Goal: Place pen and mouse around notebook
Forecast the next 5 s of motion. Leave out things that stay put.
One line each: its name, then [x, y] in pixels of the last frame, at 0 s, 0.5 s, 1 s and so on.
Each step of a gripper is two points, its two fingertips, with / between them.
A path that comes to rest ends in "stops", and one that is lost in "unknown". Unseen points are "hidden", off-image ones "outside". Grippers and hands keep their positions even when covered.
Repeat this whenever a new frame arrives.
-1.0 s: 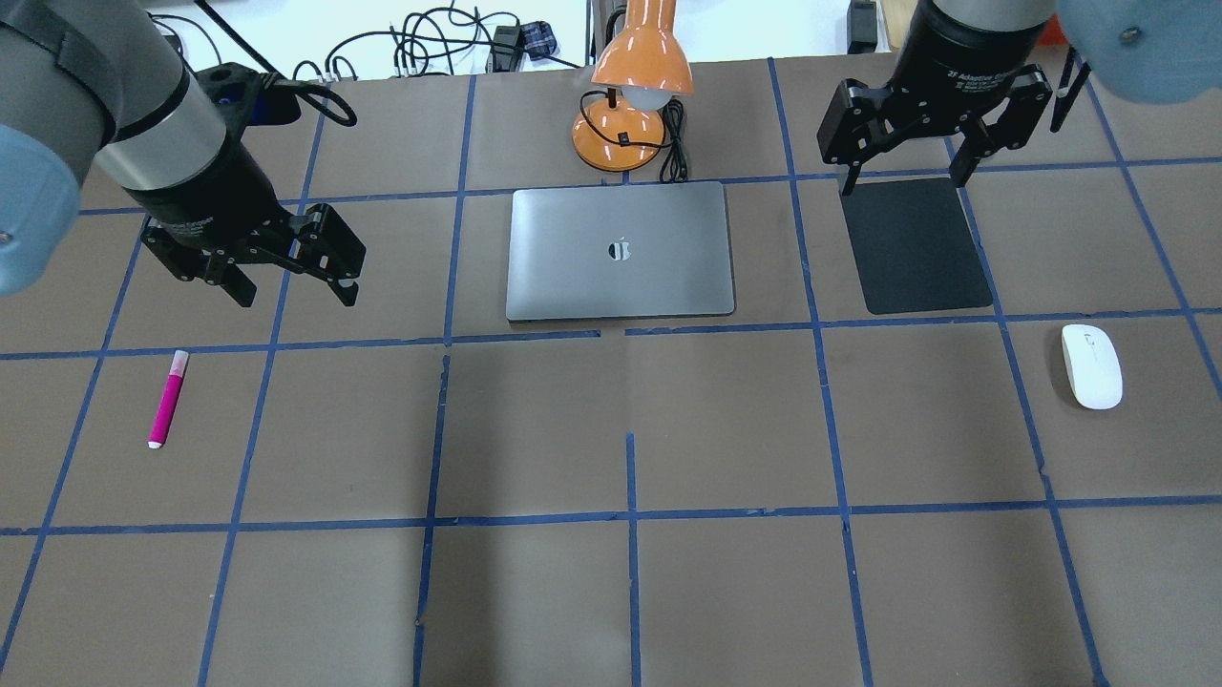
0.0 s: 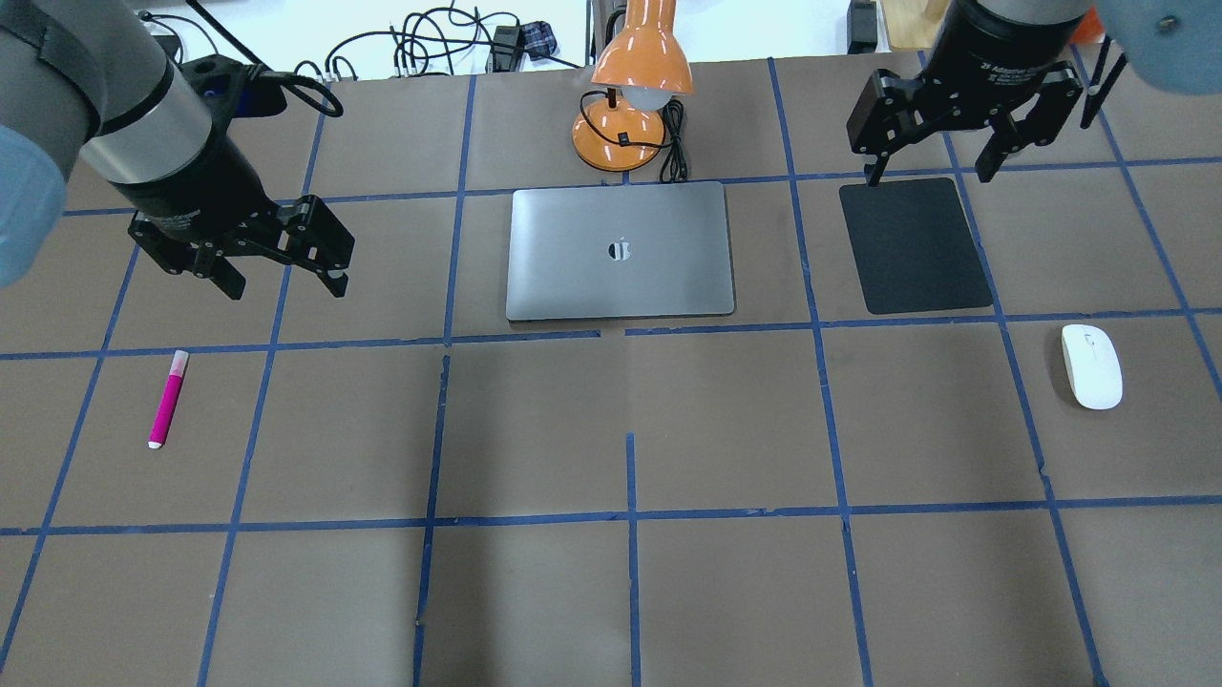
pink marker pen: [168, 399] [168, 399] [168, 399] [168, 399] [168, 399] [168, 399] [168, 399] [170, 399] [152, 400] [202, 351] [281, 305]
white computer mouse: [1090, 366] [1090, 366] [1090, 366] [1090, 366] [1090, 366] [1090, 366] [1089, 368] [1110, 351] [1098, 252] [1003, 230] [917, 226]
robot's left gripper: [246, 293]/[340, 291] [145, 304]/[238, 291] [71, 322]/[151, 313] [117, 349]/[185, 350] [123, 374]/[186, 375] [138, 383]/[195, 384] [149, 392]/[193, 393] [165, 397]/[188, 397] [150, 403]/[161, 403] [174, 337]/[187, 334] [277, 300]/[289, 294]
robot's right gripper: [872, 179]/[975, 175] [919, 183]/[1021, 180] [1008, 253]/[1098, 252] [1060, 304]/[1139, 304] [1066, 329]/[1140, 331] [1056, 349]/[1129, 352] [1052, 361]/[1120, 364] [1081, 350]/[1130, 350] [1082, 250]/[1134, 244] [932, 207]/[976, 201] [892, 228]/[933, 222]

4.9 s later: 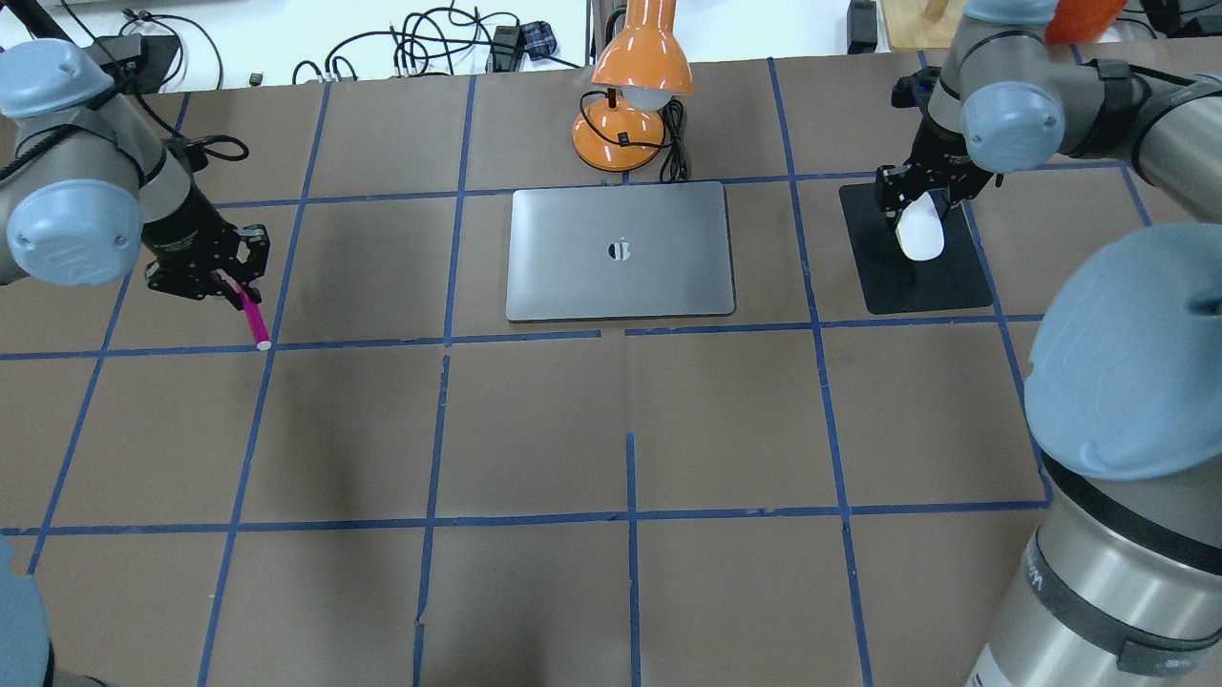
pink marker pen: [250, 305] [391, 305] [514, 320] [575, 349] [609, 369] [622, 377] stops
robot's left gripper: [245, 304]/[258, 299] [390, 298]/[400, 289] [508, 325]/[514, 315] [573, 359]/[577, 348] [610, 379]/[613, 368] [618, 386]/[619, 375] [618, 388]/[619, 377] [610, 397]/[620, 347] [525, 340]/[566, 288] [396, 251]/[468, 214] [344, 225]/[429, 204]
robot's right gripper: [894, 224]/[935, 218] [885, 241]/[933, 236] [890, 210]/[956, 203] [913, 158]/[985, 150] [921, 126]/[1013, 114] [892, 149]/[994, 132] [876, 179]/[977, 165] [828, 184]/[927, 177] [824, 170]/[921, 165] stops

